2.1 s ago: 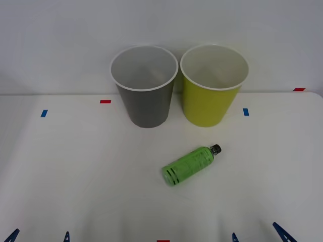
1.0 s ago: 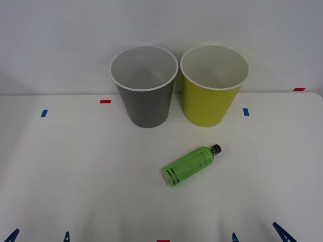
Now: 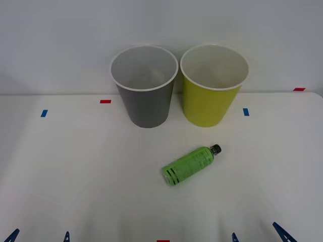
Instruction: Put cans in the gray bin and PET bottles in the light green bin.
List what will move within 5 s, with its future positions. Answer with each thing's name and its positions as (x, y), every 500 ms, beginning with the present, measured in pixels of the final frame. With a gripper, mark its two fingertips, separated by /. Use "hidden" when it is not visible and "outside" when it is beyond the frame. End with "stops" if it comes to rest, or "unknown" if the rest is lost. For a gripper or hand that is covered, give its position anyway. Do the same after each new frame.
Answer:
robot's right gripper: (236, 235)/(273, 225) (236, 235)/(273, 225) (236, 237)/(274, 227) (244, 216)/(283, 212) (248, 185)/(282, 189) (244, 172)/(274, 176) (238, 157)/(265, 169) (228, 146)/(252, 168) (214, 150)/(240, 173) (199, 148)/(222, 174) (201, 145)/(223, 171)

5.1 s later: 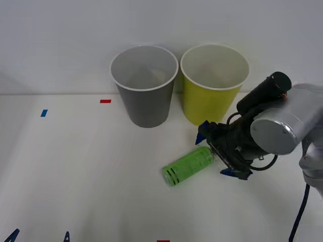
green PET bottle with black cap: (191, 165) (191, 165) (191, 165) (191, 165) (191, 165) (192, 167) (194, 169) (198, 166) (205, 161) (212, 155) (219, 150)
robot's right gripper: (198, 144)/(221, 170) (188, 141)/(208, 167) (190, 144)/(208, 170) (187, 150)/(205, 176) (186, 151)/(203, 176) (190, 155)/(202, 171) (195, 161)/(198, 166) (195, 159)/(198, 163) (204, 151)/(208, 155) (214, 150)/(219, 153) (215, 143)/(220, 145)

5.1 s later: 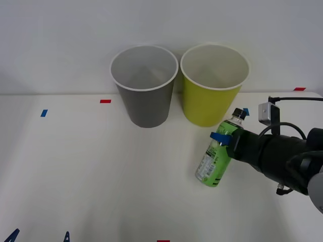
green PET bottle with black cap: (221, 149) (230, 114) (239, 78) (243, 67) (248, 54) (253, 27) (248, 11) (241, 13) (238, 17) (234, 21) (215, 71)
robot's right gripper: (215, 136)/(219, 138) (221, 100)/(226, 100) (230, 63)/(237, 64) (233, 64)/(240, 64) (239, 40)/(247, 41) (253, 3)/(262, 4) outside outside outside outside outside

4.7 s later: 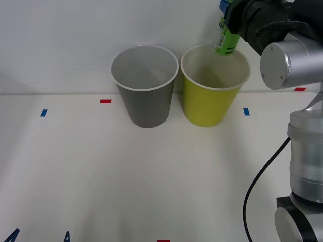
green PET bottle with black cap: (233, 22) (207, 95) (206, 97) (204, 94) stops
robot's right gripper: outside outside outside (236, 7)/(280, 6) (259, 69)/(303, 71) (258, 111)/(298, 116) (263, 98)/(308, 99) (265, 131)/(312, 127) (272, 154)/(320, 155) (273, 200)/(319, 201) (276, 230)/(321, 233)

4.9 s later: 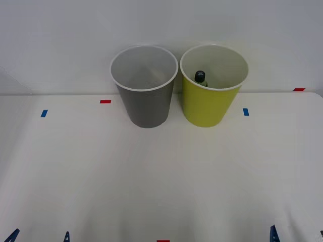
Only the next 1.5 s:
robot's right gripper: (276, 226)/(322, 229) (271, 235)/(315, 237) (266, 237)/(310, 237) (265, 238)/(310, 238)

